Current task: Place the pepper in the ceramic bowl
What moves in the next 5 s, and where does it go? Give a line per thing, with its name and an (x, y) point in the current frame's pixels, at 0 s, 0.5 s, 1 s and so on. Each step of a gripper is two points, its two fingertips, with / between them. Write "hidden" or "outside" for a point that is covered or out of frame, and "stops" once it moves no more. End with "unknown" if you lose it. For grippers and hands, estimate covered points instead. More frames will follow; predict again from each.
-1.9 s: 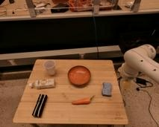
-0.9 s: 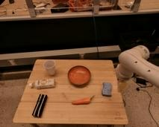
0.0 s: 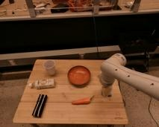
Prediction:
robot's right gripper: (104, 97)/(98, 80) (101, 99)/(94, 83) (96, 102)/(89, 86) (93, 104)/(87, 88) (91, 105)/(85, 89) (89, 106)/(83, 89) (88, 106)/(82, 90) (87, 105)/(81, 90) (87, 105)/(80, 90) (86, 105)/(80, 90) (86, 105)/(79, 89)

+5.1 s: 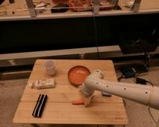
orange pepper: (83, 101) (82, 101) (81, 100) (80, 96) (79, 93) (79, 89) (79, 85) (79, 80) (79, 77) (78, 75) (78, 73)
terracotta ceramic bowl: (79, 76) (79, 76) (79, 76) (79, 76) (79, 76) (79, 75) (78, 73) (78, 71) stops
robot's right gripper: (85, 105)/(79, 89) (85, 104)/(78, 89) (83, 103)/(78, 90) (82, 98)/(79, 93) (81, 91)/(80, 90) (81, 88)/(80, 87) (80, 84)/(80, 83) (80, 79)/(80, 78) (80, 76)/(79, 75) (79, 75)/(79, 74) (79, 73)/(79, 72)

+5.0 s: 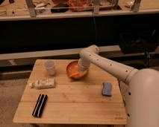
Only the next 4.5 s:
orange pepper: (78, 73) (78, 73) (78, 73) (78, 72) (78, 72) (78, 71) (78, 71) (78, 71) stops
robot's right gripper: (79, 73)/(79, 72) (79, 73)/(79, 72) (80, 72)/(79, 71) (80, 72)/(79, 71) (80, 72)/(79, 70) (81, 72)/(79, 69) (81, 73)/(79, 68) (81, 73)/(79, 68) stops

